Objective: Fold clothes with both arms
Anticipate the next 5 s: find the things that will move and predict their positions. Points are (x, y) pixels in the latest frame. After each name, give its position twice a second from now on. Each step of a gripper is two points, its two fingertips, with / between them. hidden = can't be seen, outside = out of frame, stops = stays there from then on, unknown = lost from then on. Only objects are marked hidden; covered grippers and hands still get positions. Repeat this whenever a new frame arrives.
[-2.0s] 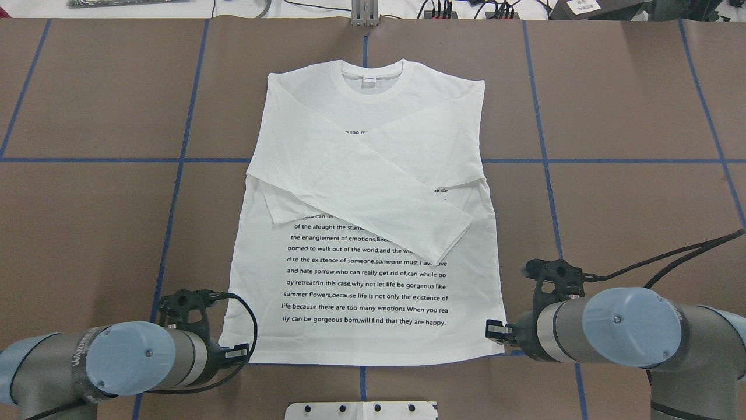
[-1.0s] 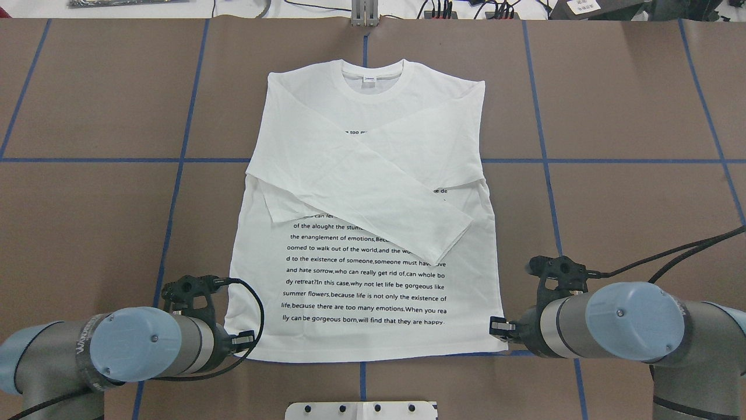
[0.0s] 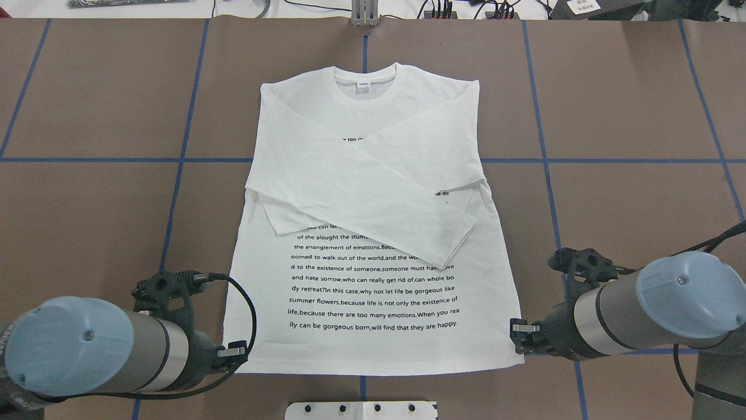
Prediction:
white long-sleeved shirt: (369, 225) (362, 272) (359, 257) (357, 235) (355, 216) (354, 208) (353, 201) stops
robot's left gripper: (229, 363)/(230, 363) outside (209, 397)/(211, 396) (203, 297)/(205, 296) (193, 224)/(194, 224) (206, 175)/(208, 175) (215, 149)/(216, 149) (222, 144)/(223, 144) (224, 143)/(225, 142) (229, 140)/(230, 140) (232, 139)/(233, 139)
robot's right gripper: (518, 347)/(519, 348) (532, 400)/(534, 400) (509, 348)/(510, 348) (504, 251)/(505, 252) (486, 197)/(487, 197) (483, 156)/(484, 156) (471, 136)/(472, 136) (476, 127)/(477, 128) (480, 123)/(481, 123) (481, 126)/(482, 126) (476, 129)/(477, 129)

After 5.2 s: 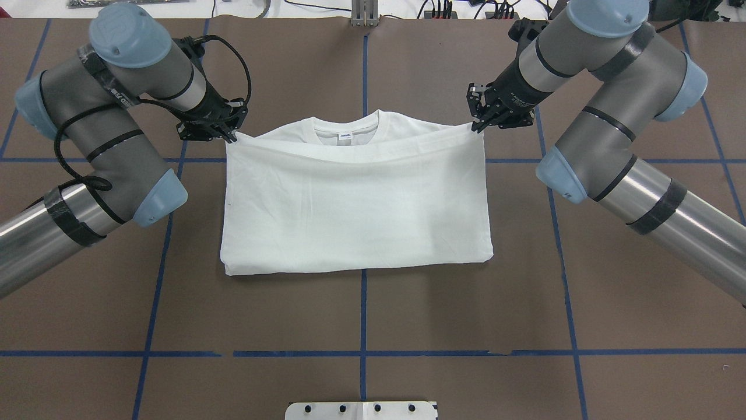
robot's left gripper: (232, 139)/(233, 139) (230, 140)/(231, 139) (217, 144)/(239, 135) (205, 146)/(246, 127) stops
robot's right gripper: (474, 128)/(475, 129) (471, 126)/(472, 126) (465, 124)/(475, 128) (452, 136)/(487, 150) (465, 196)/(504, 209) (468, 235)/(508, 245) (465, 251)/(496, 258) (477, 258)/(479, 258) (479, 258)/(479, 258) (471, 255)/(495, 260) (468, 253)/(504, 260)

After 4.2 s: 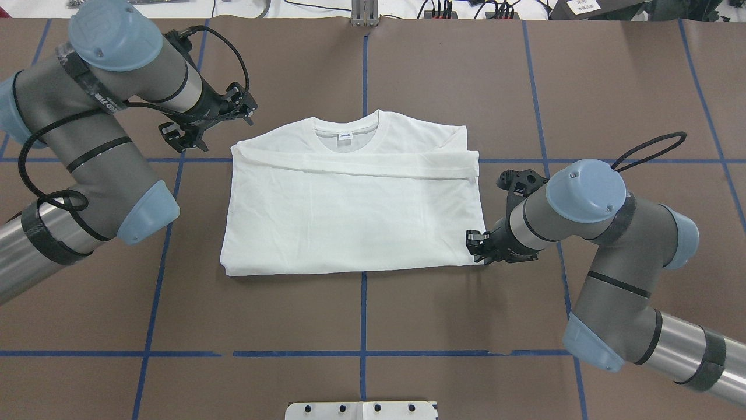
white long-sleeved shirt: (356, 197) (356, 197) (356, 197) (356, 197) (374, 204) (407, 223) (430, 253) (454, 282) (469, 300) stops
robot's left gripper: (207, 146)/(248, 123) (208, 147)/(249, 124) (208, 148)/(249, 125) (207, 148)/(249, 125) (208, 147)/(249, 124) (211, 150)/(253, 127) (215, 154)/(256, 131) (222, 162)/(264, 140) (257, 209)/(300, 189) (301, 292)/(343, 269) (312, 313)/(351, 290)
robot's right gripper: (478, 258)/(482, 259) (470, 254)/(499, 260) (467, 254)/(500, 260) (474, 256)/(483, 258) (492, 254)/(492, 255) (559, 283)/(560, 283) (575, 385)/(576, 385) outside (507, 388)/(552, 391) (493, 275)/(541, 287) (492, 249)/(539, 263)

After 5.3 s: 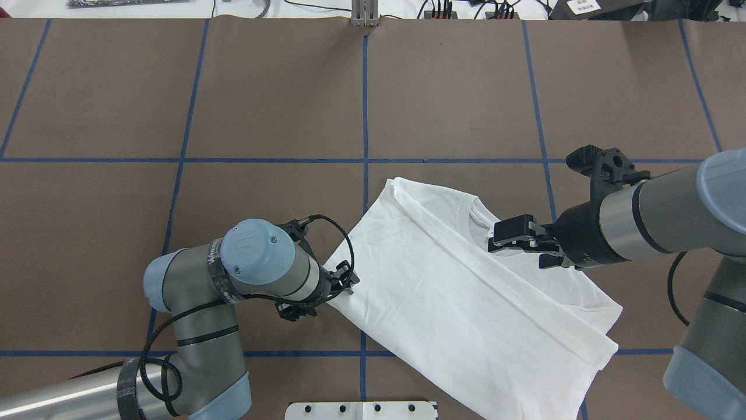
white long-sleeved shirt: (469, 300) (469, 298) (456, 290) (424, 269) (398, 245) (380, 207) (371, 186) stops
robot's left gripper: (314, 311)/(349, 290) (332, 296)/(335, 294) (329, 271)/(329, 271) (302, 213)/(303, 213) (289, 148)/(290, 148) (302, 100)/(303, 100) (294, 83)/(299, 80) (264, 76)/(297, 56) (240, 106)/(274, 88) (227, 123)/(266, 103) (216, 153)/(260, 133)
robot's right gripper: (491, 247)/(537, 261) (491, 245)/(538, 260) (492, 246)/(538, 260) (487, 247)/(533, 262) (479, 244)/(526, 259) (477, 241)/(523, 256) (476, 240)/(522, 255) (476, 231)/(522, 242) (449, 231)/(498, 228) (410, 245)/(456, 226) (382, 262)/(422, 238)

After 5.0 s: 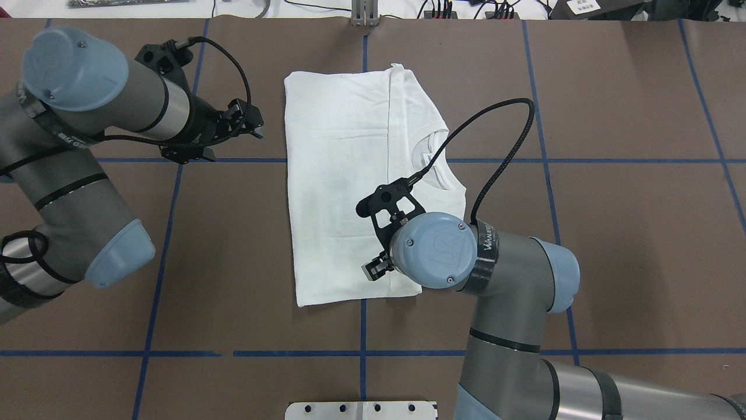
robot's left gripper: (215, 155)/(258, 135) (187, 173)/(231, 155) (183, 175)/(227, 158) (184, 177)/(228, 159) (183, 177)/(227, 159) (184, 177)/(228, 160) (188, 176)/(232, 158) (191, 174)/(235, 157) (196, 173)/(240, 156) (210, 189)/(254, 173) (276, 266)/(316, 243)
robot's right gripper: (381, 263)/(422, 238) (375, 281)/(412, 256) (384, 288)/(407, 271) (385, 290)/(406, 273) (387, 289)/(404, 275) (397, 270)/(398, 270) (431, 257)/(431, 256) (478, 266)/(480, 265) (463, 253)/(492, 236) (433, 213)/(475, 192) (440, 184)/(483, 168)

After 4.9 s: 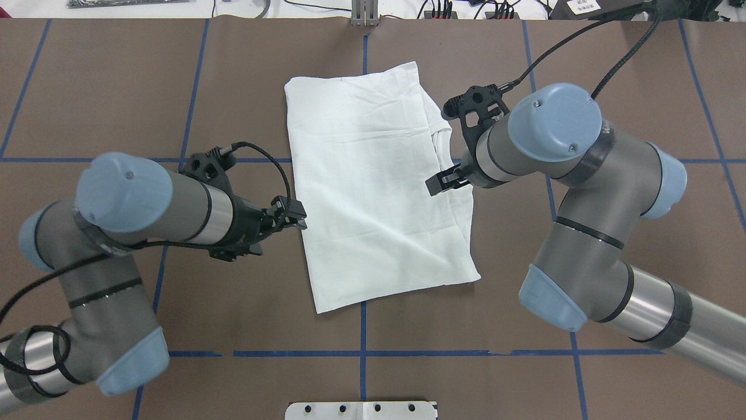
white long-sleeved shirt: (378, 188) (378, 188) (378, 188) (378, 188) (378, 188) (378, 188) (376, 189) (372, 194) (367, 202) stops
robot's left gripper: (261, 248)/(302, 225) (306, 298)/(344, 274) (310, 302)/(344, 280) (308, 312)/(342, 291) (315, 313)/(343, 295) (323, 309)/(339, 299) (329, 303)/(329, 302) (311, 313)/(312, 312) (302, 313)/(303, 312) stops
robot's right gripper: (438, 188)/(481, 171) (441, 180)/(485, 165) (440, 179)/(484, 165) (439, 179)/(483, 165) (440, 179)/(484, 165) (440, 179)/(484, 165) (440, 183)/(485, 171) (418, 227)/(465, 227) (409, 277)/(455, 286) (419, 284)/(464, 295) (420, 289)/(464, 299)

